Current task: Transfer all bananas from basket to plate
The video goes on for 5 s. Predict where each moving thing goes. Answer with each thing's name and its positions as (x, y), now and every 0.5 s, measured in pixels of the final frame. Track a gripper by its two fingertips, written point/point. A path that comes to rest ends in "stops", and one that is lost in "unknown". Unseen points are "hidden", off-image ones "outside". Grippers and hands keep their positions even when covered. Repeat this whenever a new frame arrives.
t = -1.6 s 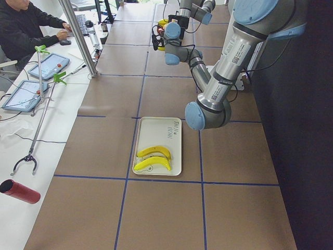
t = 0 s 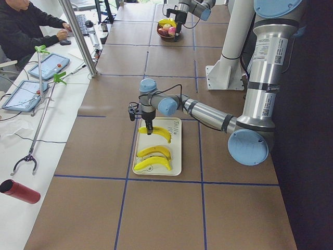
yellow banana: (157, 133) (159, 136) (161, 140) stops
robot's left gripper: (150, 134)/(149, 130) (154, 137)/(154, 133) (156, 138)/(155, 129) (154, 121)/(153, 110) (156, 93)/(154, 82) (161, 85)/(158, 75) stops
robot's right gripper: (177, 40)/(176, 42) (177, 40)/(176, 42) (176, 40)/(175, 42) (172, 37)/(172, 37) (170, 28)/(170, 26) (172, 17)/(173, 14) (173, 17)/(175, 15) (174, 20)/(177, 18) (174, 22)/(177, 20) (174, 25)/(178, 22) (173, 25)/(177, 23)

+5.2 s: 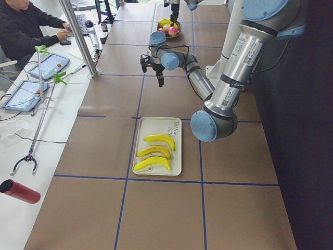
yellow banana: (168, 23) (167, 18) (166, 14) (165, 12) (162, 23) (160, 35) (164, 44) (168, 47) hidden hidden hidden
robot's left gripper: (161, 87)/(158, 76) (161, 87)/(158, 76) (161, 86)/(158, 76) (161, 86)/(159, 75) (161, 80)/(158, 69) (160, 70)/(157, 57) (160, 67)/(158, 54) (163, 63)/(162, 49) (165, 58)/(165, 45) (168, 57)/(167, 43) (168, 56)/(167, 45)
robot's right gripper: (174, 26)/(177, 23) (174, 25)/(175, 24) (172, 20)/(173, 19) (168, 12)/(170, 12) (163, 22)/(163, 22) (164, 38)/(165, 37) (171, 48)/(171, 46) (176, 52)/(177, 50) (179, 54)/(179, 52) stops

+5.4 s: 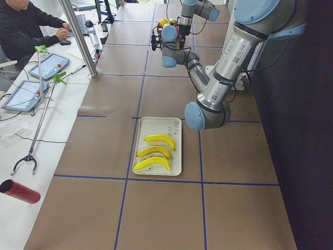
yellow banana: hidden hidden (163, 58) (158, 76) (159, 100) (161, 121) (159, 125) (158, 127) stops
robot's left gripper: (168, 53)/(168, 48) (167, 53)/(167, 48) (157, 59)/(156, 54) (149, 75)/(148, 71) (150, 107)/(149, 102) (153, 123)/(152, 118) (155, 125)/(154, 119) (154, 124)/(152, 112) (143, 124)/(142, 111) (130, 141)/(133, 127) (136, 158)/(139, 141)
robot's right gripper: (181, 55)/(181, 53) (181, 53)/(181, 50) (183, 47)/(183, 45) (179, 36)/(179, 35) (169, 31)/(169, 28) (167, 30)/(166, 25) (166, 30)/(165, 25) (165, 29)/(164, 24) (161, 26)/(160, 20) (159, 16)/(157, 10) (159, 5)/(157, 3)

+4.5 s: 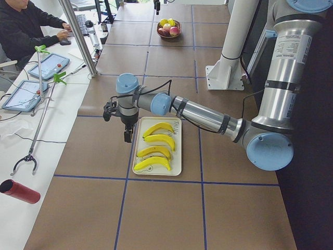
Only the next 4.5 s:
robot's left gripper: (130, 142)/(133, 127) (137, 158)/(139, 141) (148, 172)/(150, 154) (154, 185)/(156, 165) (151, 186)/(153, 167) (149, 185)/(152, 166) stops
robot's right gripper: (159, 15)/(157, 10) (159, 5)/(157, 3) (154, 1)/outside (160, 3)/(159, 0) (162, 3)/outside (163, 1)/outside (169, 0)/outside stops

